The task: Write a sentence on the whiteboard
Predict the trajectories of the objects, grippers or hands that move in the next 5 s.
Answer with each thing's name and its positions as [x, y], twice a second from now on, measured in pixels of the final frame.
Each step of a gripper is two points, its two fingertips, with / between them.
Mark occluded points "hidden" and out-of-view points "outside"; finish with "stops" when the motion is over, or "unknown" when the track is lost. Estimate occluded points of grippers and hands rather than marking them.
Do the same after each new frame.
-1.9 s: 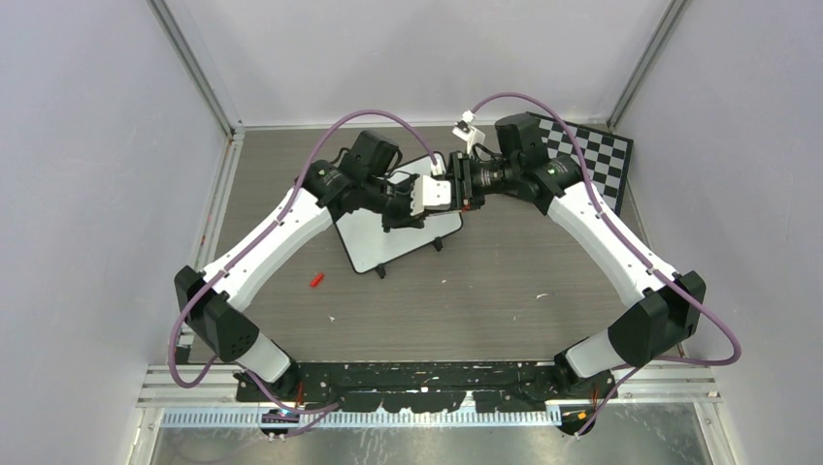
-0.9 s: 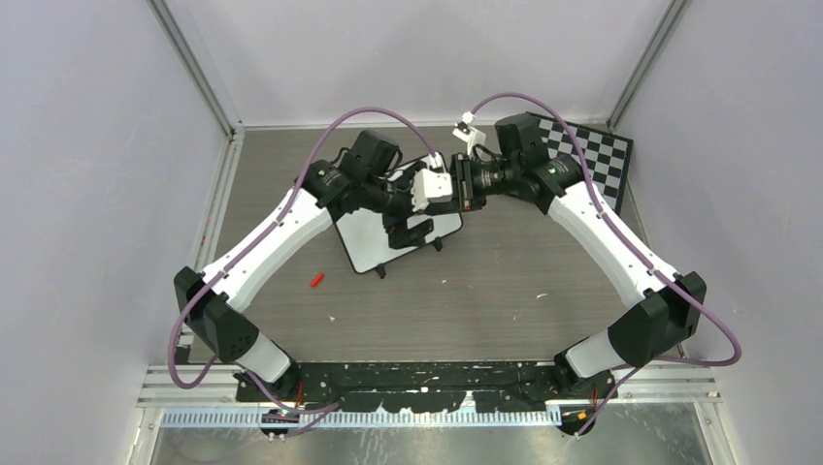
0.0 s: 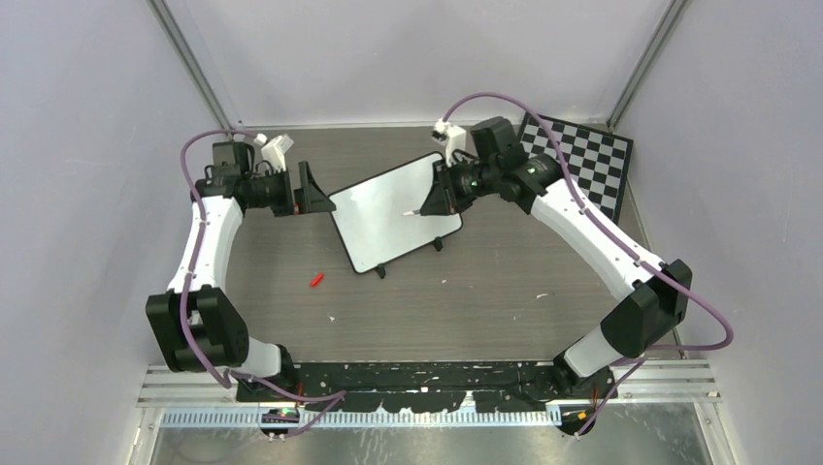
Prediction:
small whiteboard: [396, 213] [396, 213] [396, 213] [395, 216] [397, 220] [405, 231] [410, 242] stops
red-ink marker: [424, 211] [419, 220] [400, 223] [393, 221] [390, 221] [392, 224] [393, 226] [393, 228] [384, 230] [378, 231] hidden
robot's left gripper: [311, 209]/[335, 206] [327, 207]/[345, 204] [340, 200]/[353, 199] [355, 205]/[362, 205] [364, 193]/[365, 193] [378, 210]/[378, 210] [376, 215]/[377, 215] [358, 220]/[363, 221] stops
robot's right gripper: [424, 211]/[426, 209] [417, 222]/[419, 220] [399, 224]/[401, 222] [392, 220]/[394, 218] [387, 222]/[389, 221] [389, 226]/[391, 224] [392, 229]/[394, 227] [393, 230]/[395, 228] [378, 234]/[381, 231] [374, 235]/[376, 233] [366, 227]/[369, 225]

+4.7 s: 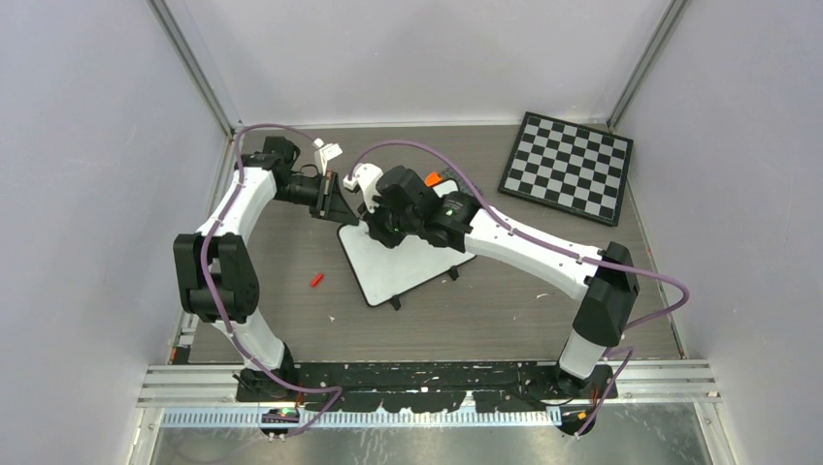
robot's right gripper: [373, 233]/[375, 230] [362, 230]/[364, 228] [364, 229]/[366, 227] [368, 241]/[370, 238] [371, 254]/[373, 251] [376, 248]/[378, 245] [378, 240]/[380, 237] [374, 239]/[377, 236] [378, 251]/[380, 248] [381, 241]/[383, 238] [376, 235]/[378, 232]

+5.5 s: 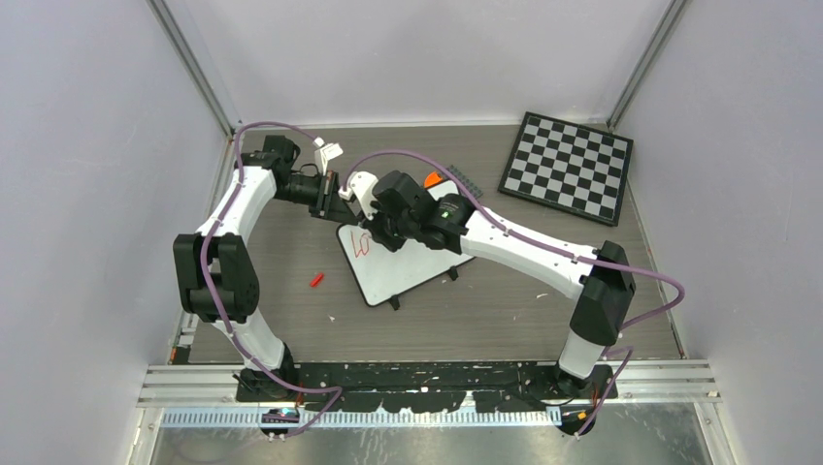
red-ink marker: hidden hidden [388, 239] [391, 231] [394, 230] [395, 231] [398, 230] [401, 226] [398, 225] [396, 231] [397, 235]
robot's right gripper: [377, 236]/[379, 233] [381, 236]/[383, 233] [388, 244]/[390, 241] [389, 236]/[392, 233] [390, 234]/[392, 231] [393, 236]/[395, 233] [397, 234]/[399, 231] [402, 229]/[403, 226] [399, 227]/[401, 224] [394, 233]/[396, 230] [396, 242]/[398, 240]

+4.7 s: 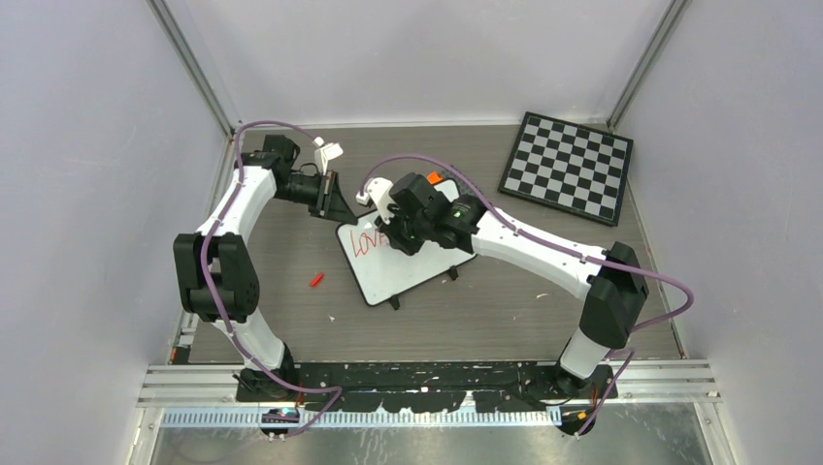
red-ink marker: [395, 235] [399, 235] [405, 233] [413, 226] [419, 221] stops
robot's right gripper: [395, 242]/[397, 239] [399, 241]/[401, 238] [405, 240]/[407, 237] [416, 225]/[418, 222] [415, 223]/[418, 221] [414, 224]/[416, 221] [412, 227]/[414, 225] [418, 226]/[420, 223] [418, 223]/[420, 221] [420, 230]/[422, 227] [412, 232]/[414, 229]

